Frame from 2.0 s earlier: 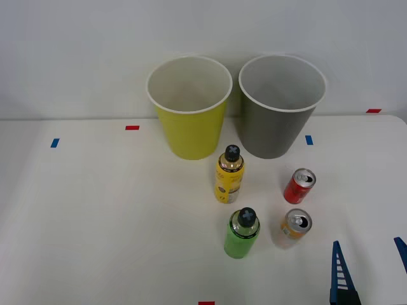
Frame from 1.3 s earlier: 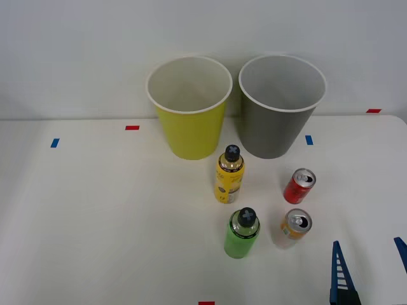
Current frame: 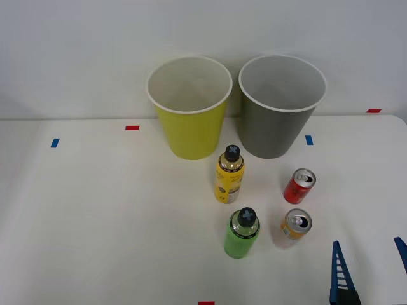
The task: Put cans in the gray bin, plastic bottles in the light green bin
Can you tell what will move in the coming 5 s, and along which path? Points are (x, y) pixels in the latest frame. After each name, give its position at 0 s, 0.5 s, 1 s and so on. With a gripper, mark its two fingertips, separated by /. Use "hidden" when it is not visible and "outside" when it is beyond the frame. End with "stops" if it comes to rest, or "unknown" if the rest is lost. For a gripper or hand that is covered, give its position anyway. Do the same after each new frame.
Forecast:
robot's right gripper: (339, 246)/(395, 243) (339, 246)/(395, 243) (339, 246)/(395, 243) (339, 246)/(395, 243) (337, 248)/(392, 246) (332, 249)/(386, 244) (315, 260)/(369, 251) (300, 261)/(347, 248) (285, 258)/(327, 243) (272, 240)/(313, 224) (266, 231)/(306, 216)

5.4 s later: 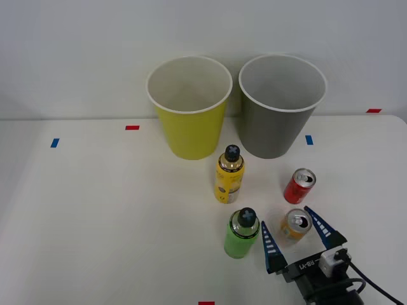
orange can with pink base: (292, 229) (292, 229) (289, 226) (296, 227) (312, 228) (325, 200) (325, 155) (310, 99) (300, 58) (294, 43) (292, 42)
robot's right gripper: (266, 225)/(305, 211) (264, 223)/(303, 208) (280, 214)/(288, 211) (291, 213)/(292, 213) (304, 214)/(305, 214) (328, 193)/(330, 193) (321, 139)/(322, 139) (308, 73)/(309, 73) (298, 36)/(299, 36) (289, 25)/(290, 25) (288, 30)/(289, 30)

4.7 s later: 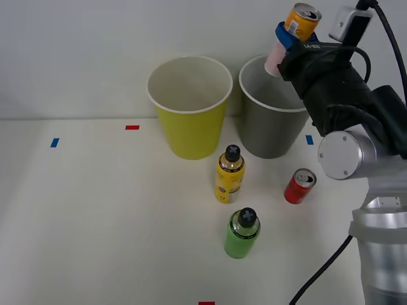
robot's right gripper: (290, 25)/(291, 25) (288, 29)/(289, 29) (290, 30)/(291, 30) (275, 31)/(304, 30) (268, 30)/(312, 29) (270, 29)/(313, 28) (286, 28)/(331, 27) (320, 64)/(371, 62) (349, 125)/(406, 124) (358, 197)/outside (360, 245)/outside

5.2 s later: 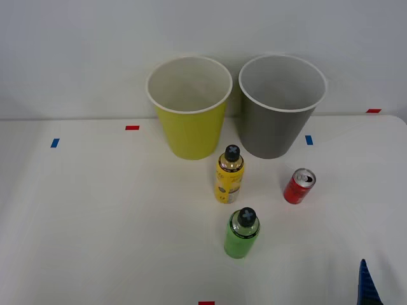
robot's right gripper: (365, 261)/outside (364, 281)/outside (339, 277)/(392, 280) (313, 268)/(356, 263) (314, 274)/(354, 264) (314, 280)/(360, 266) (317, 281)/(364, 267) (320, 287)/(364, 272) (318, 288)/(365, 272) (320, 289)/(368, 272) (326, 282)/(383, 272)

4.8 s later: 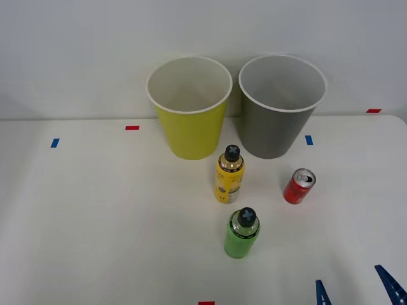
robot's right gripper: (322, 286)/(376, 272) (331, 284)/(389, 278) (339, 280)/(401, 284) (342, 281)/(404, 285) stops

